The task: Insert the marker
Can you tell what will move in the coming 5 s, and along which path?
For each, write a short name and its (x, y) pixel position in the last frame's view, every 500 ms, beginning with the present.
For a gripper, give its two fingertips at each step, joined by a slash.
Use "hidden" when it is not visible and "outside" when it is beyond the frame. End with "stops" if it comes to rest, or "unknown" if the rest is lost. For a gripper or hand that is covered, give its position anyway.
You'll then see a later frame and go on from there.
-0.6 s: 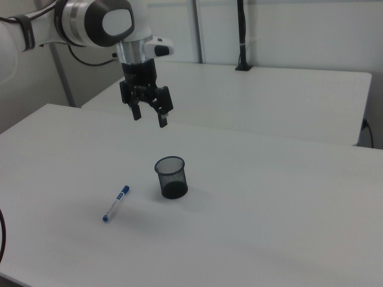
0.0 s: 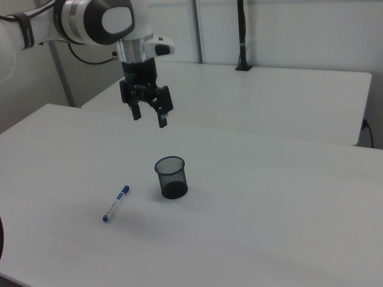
blue and white marker: (116, 203) (116, 203) (116, 203) (116, 203) (116, 203) (116, 203) (114, 204) (118, 196) (137, 175) (157, 153) (171, 140)
gripper: (163, 126)/(140, 119) (163, 126)/(140, 119) (158, 129)/(135, 119) (151, 145)/(127, 137) (145, 163)/(122, 157) (133, 185)/(111, 181) (128, 189)/(119, 187) (125, 188)/(121, 188) (127, 155)/(123, 154) (161, 125)/(156, 124) (190, 118)/(186, 117)

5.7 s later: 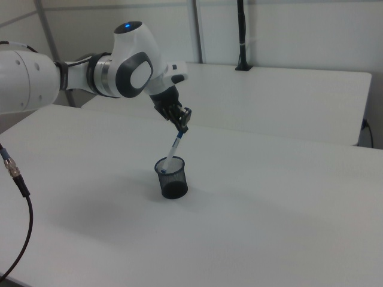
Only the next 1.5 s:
blue and white marker: (173, 151) (172, 164) (172, 172) (172, 172)
gripper: (186, 131)/(182, 130) (185, 135)/(182, 133) (189, 143)/(176, 140) (163, 140)/(143, 134)

